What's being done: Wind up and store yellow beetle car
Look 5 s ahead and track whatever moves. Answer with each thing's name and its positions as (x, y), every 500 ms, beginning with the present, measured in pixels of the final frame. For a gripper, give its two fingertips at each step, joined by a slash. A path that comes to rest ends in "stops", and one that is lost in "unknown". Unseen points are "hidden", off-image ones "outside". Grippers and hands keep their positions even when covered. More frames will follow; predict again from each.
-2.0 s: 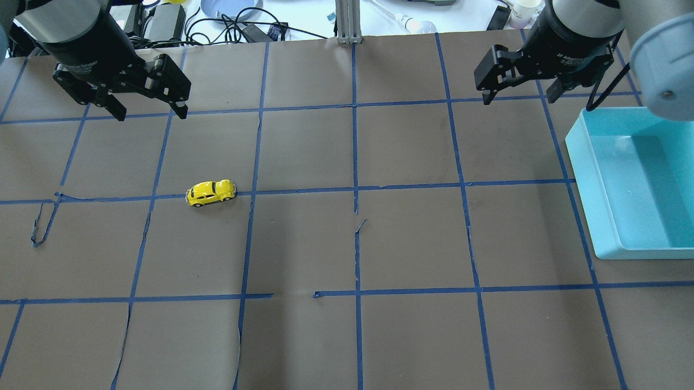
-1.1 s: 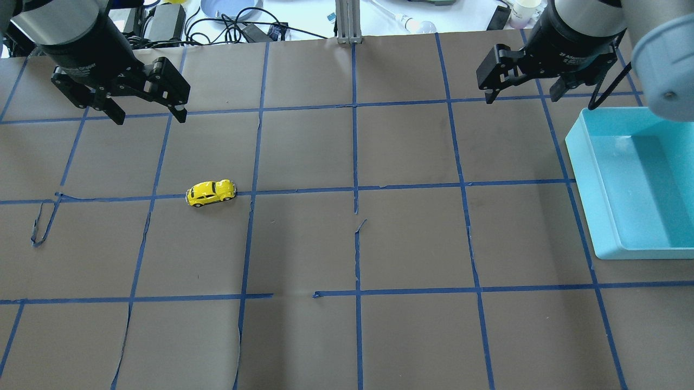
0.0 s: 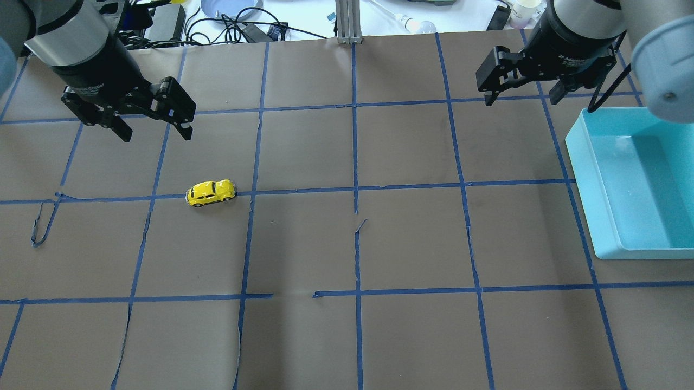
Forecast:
robot's left gripper: (132, 138)/(188, 135) (132, 137)/(187, 134) (133, 137)/(187, 135) (133, 136)/(186, 138) (144, 141)/(182, 161) (184, 150)/(199, 181) (190, 156)/(194, 189) (197, 169)/(200, 199) (201, 179)/(201, 204) (204, 179)/(203, 203) (207, 180)/(207, 202)
robot's right gripper: (488, 100)/(548, 98) (490, 95)/(550, 93) (488, 97)/(548, 95) (488, 98)/(548, 96) (487, 103)/(547, 101) (488, 104)/(548, 103) (488, 105)/(548, 103) (490, 106)/(550, 104) (498, 107)/(558, 104) stops

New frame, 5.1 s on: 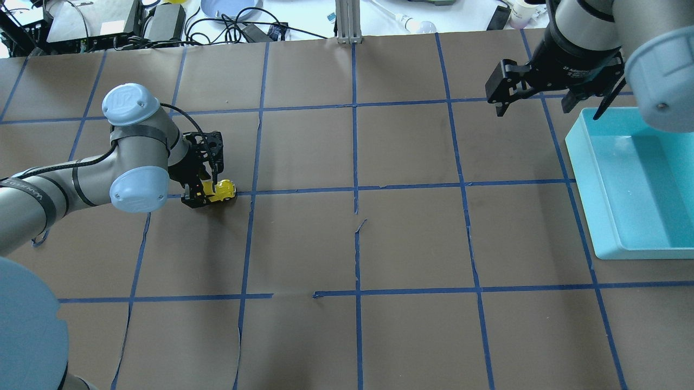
yellow beetle toy car: (211, 193) (211, 193) (204, 193) (194, 194) (183, 195) (172, 196) (193, 193) (269, 183) (344, 174) (396, 168) (442, 162)
robot's left gripper: (207, 180)/(208, 202) (207, 184)/(207, 200) (203, 184)/(202, 200) (192, 186)/(191, 201) (175, 187)/(174, 203) (164, 189)/(162, 205) (160, 186)/(159, 206) (156, 175)/(154, 209) (156, 175)/(154, 208) (162, 170)/(163, 203) (191, 135)/(208, 167)
robot's right gripper: (500, 110)/(561, 107) (500, 110)/(561, 107) (500, 111)/(561, 107) (500, 111)/(561, 107) (501, 111)/(562, 107) (507, 118)/(568, 113) (502, 119)/(563, 114) (492, 119)/(552, 116) (489, 126)/(549, 123) stops

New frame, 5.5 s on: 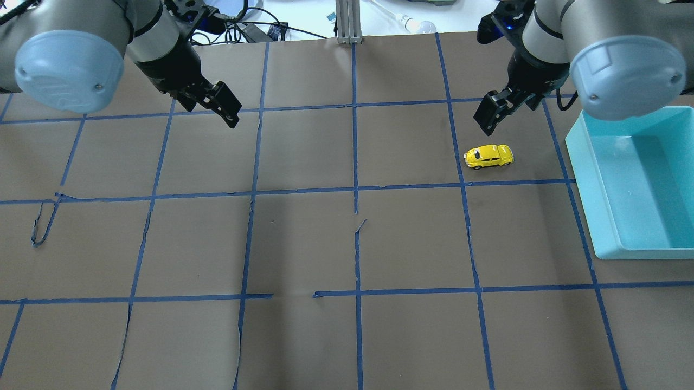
yellow beetle toy car: (488, 157) (488, 157) (488, 157) (488, 157) (488, 157) (488, 157) (488, 159) (500, 127) (544, 120) (602, 129) (650, 144)
robot's left gripper: (194, 109)/(233, 124) (159, 110)/(212, 113) (148, 107)/(202, 110) (140, 107)/(195, 110) stops
robot's right gripper: (487, 129)/(528, 105) (507, 137)/(529, 105) (507, 147)/(515, 113) (502, 157)/(504, 124) (494, 163)/(493, 132) (489, 170)/(487, 140) (487, 166)/(485, 150) (495, 138)/(493, 121) (544, 92)/(541, 74) (632, 116)/(626, 98) (656, 165)/(649, 148)

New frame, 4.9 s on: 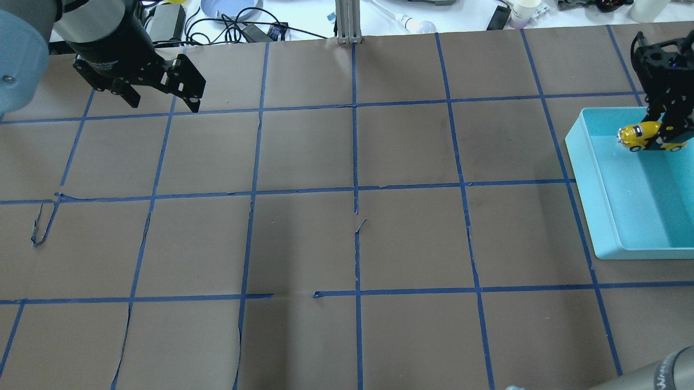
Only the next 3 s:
yellow beetle toy car: (652, 136) (641, 180) (627, 198) stops
robot's right gripper: (656, 160)/(649, 142) (644, 187)/(637, 169) (652, 188)/(642, 154) (685, 156)/outside (628, 119)/(672, 101) (522, 107)/(579, 103) (495, 121)/(554, 121)

